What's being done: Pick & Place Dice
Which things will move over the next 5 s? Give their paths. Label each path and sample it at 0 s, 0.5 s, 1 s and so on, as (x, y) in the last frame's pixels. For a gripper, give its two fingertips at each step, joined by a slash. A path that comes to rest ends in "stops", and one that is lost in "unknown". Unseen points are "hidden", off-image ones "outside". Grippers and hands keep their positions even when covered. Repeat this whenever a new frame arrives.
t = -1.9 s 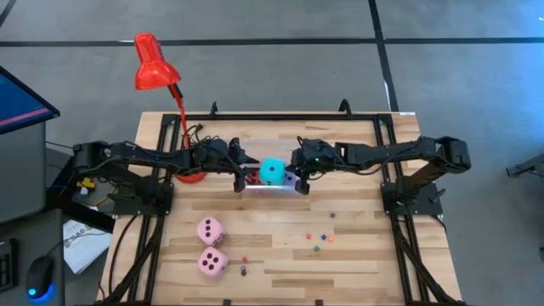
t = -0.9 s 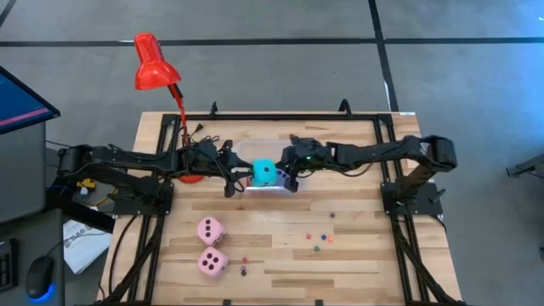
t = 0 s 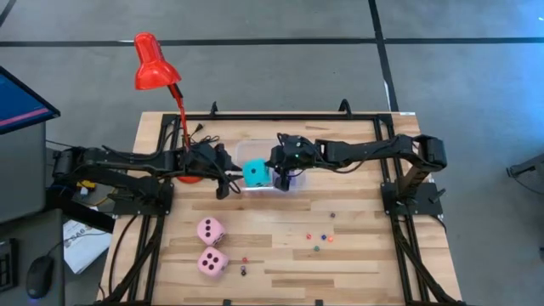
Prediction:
robot's left gripper: (244, 169)/(244, 174) (243, 167)/(244, 172) (244, 165)/(245, 171) (242, 166)/(243, 172) (242, 165)/(243, 171) (241, 166)/(243, 172) (236, 163)/(237, 169) (236, 180)/(236, 186) stops
robot's right gripper: (264, 167)/(264, 167) (264, 169)/(264, 169) (265, 170)/(265, 170) (265, 172)/(265, 172) (267, 169)/(267, 169) (268, 168)/(268, 168) (276, 157)/(276, 157) (285, 166)/(285, 166) (295, 166)/(295, 166) (315, 165)/(315, 165) (329, 166)/(329, 166)

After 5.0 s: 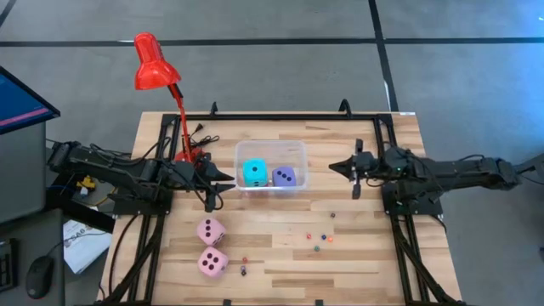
robot's left gripper: (235, 179)/(236, 185) (235, 179)/(236, 185) (246, 180)/(247, 183) (248, 196)/(248, 196) (220, 218)/(220, 218) (207, 225)/(207, 225) (206, 223)/(210, 227) (200, 218)/(216, 232) (199, 217)/(217, 233) (199, 217)/(217, 233) (194, 220)/(211, 236)
robot's right gripper: (329, 166)/(329, 166) (339, 167)/(339, 167) (348, 165)/(348, 165) stops

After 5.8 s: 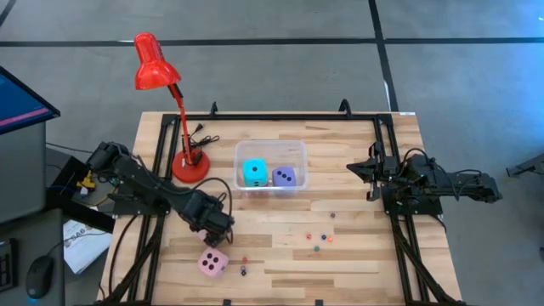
robot's left gripper: (195, 223)/(210, 238) (197, 221)/(211, 237) (195, 223)/(210, 237) (205, 214)/(221, 225) (200, 221)/(214, 233) (205, 222)/(219, 235) (237, 219)/(247, 232) (241, 211)/(250, 225) (247, 192)/(258, 207) (269, 186)/(277, 202) (261, 189)/(273, 204)

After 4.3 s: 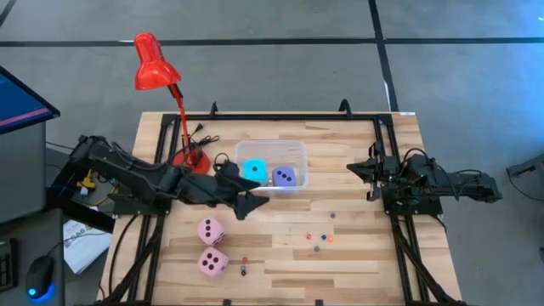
robot's left gripper: (262, 185)/(270, 199) (266, 188)/(277, 204) (256, 193)/(269, 205) (261, 199)/(275, 214) (207, 205)/(227, 218) (199, 210)/(219, 224) (197, 214)/(217, 227) (196, 218)/(215, 232) (201, 219)/(218, 234) stops

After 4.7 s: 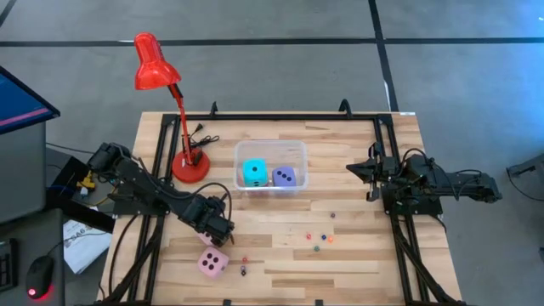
large pink die: (211, 232) (211, 233) (212, 234) (216, 233) (228, 219) (248, 196) (268, 175) (281, 162) (285, 159) (289, 157) (290, 162)
robot's left gripper: (202, 221)/(219, 236) (204, 225)/(220, 239) (208, 227)/(224, 240) (208, 226)/(224, 239) (218, 211)/(233, 223) (246, 186)/(254, 204) (267, 160)/(275, 180) (278, 155)/(285, 176) (276, 147)/(282, 167) (283, 149)/(288, 170) (284, 152)/(289, 173)
robot's right gripper: (347, 166)/(347, 166) (347, 166)/(347, 166) (347, 166)/(347, 166) (347, 166)/(347, 166) (347, 166)/(347, 166) (347, 166)/(347, 166) (347, 166)/(347, 166) (347, 166)/(347, 166) (349, 159)/(349, 159) (354, 152)/(354, 152) (351, 152)/(351, 152)

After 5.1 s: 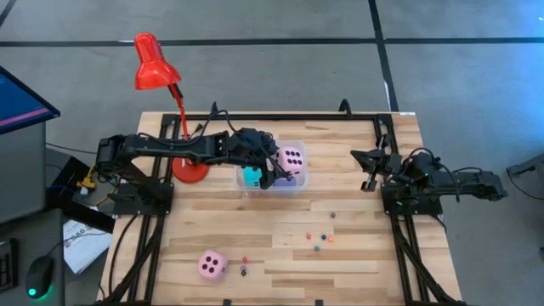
robot's right gripper: (351, 152)/(351, 152) (352, 149)/(352, 149) (340, 145)/(340, 145) (323, 147)/(323, 147) (309, 148)/(309, 148) (298, 157)/(298, 157) (294, 165)/(294, 165) (293, 164)/(293, 164) (281, 164)/(281, 164) stops

